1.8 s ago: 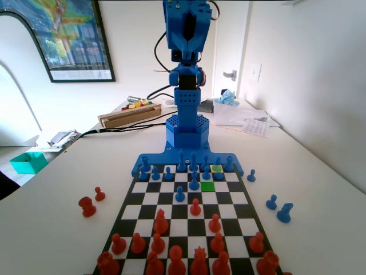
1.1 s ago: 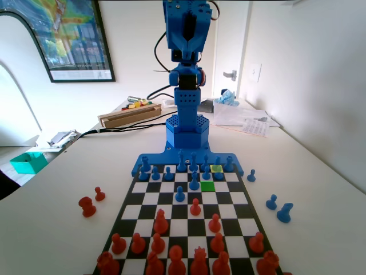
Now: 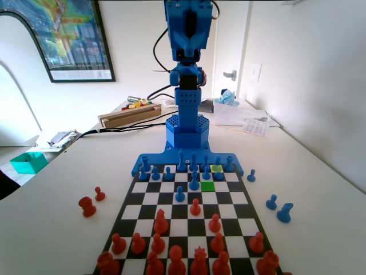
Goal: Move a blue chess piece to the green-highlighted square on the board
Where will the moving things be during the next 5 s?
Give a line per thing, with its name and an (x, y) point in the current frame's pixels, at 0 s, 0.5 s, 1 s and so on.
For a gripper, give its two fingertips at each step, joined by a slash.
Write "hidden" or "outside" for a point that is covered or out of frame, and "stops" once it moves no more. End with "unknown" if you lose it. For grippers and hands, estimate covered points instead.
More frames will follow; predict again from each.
gripper: (185, 69)/(185, 69) (199, 69)/(199, 69) (209, 121)/(209, 121) (215, 133)/(215, 133) (211, 146)/(211, 146) (213, 150)/(216, 150) (212, 155)/(217, 154) (212, 156)/(217, 155) (211, 157)/(216, 156) (210, 159)/(215, 158) (210, 161)/(216, 161)

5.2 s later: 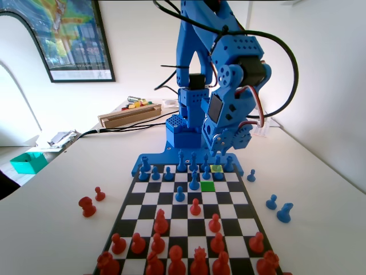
blue chess knight: (218, 164) (218, 164) (218, 164) (218, 164) (218, 164) (218, 164) (217, 163) (215, 158) (218, 150) (207, 164) (207, 179)
gripper: (211, 162)/(216, 161) (210, 164)/(215, 163) (210, 166)/(216, 165) (214, 168)/(219, 167) (211, 167)/(216, 166) (211, 167)/(215, 167) (211, 166)/(211, 166) (208, 160)/(208, 160) (213, 151)/(213, 151) (202, 166)/(203, 166) (202, 180)/(202, 180)

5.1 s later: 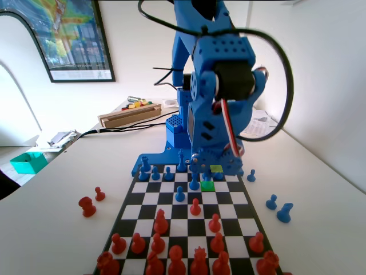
gripper: (203, 182)/(204, 182) (204, 183)/(205, 183) (204, 182)/(204, 182) (202, 181)/(209, 182) (207, 177)/(214, 177) (211, 141)/(212, 141) (206, 77)/(206, 77) (188, 76)/(188, 76) (187, 84)/(187, 84) (184, 75)/(184, 75) (184, 69)/(184, 69)

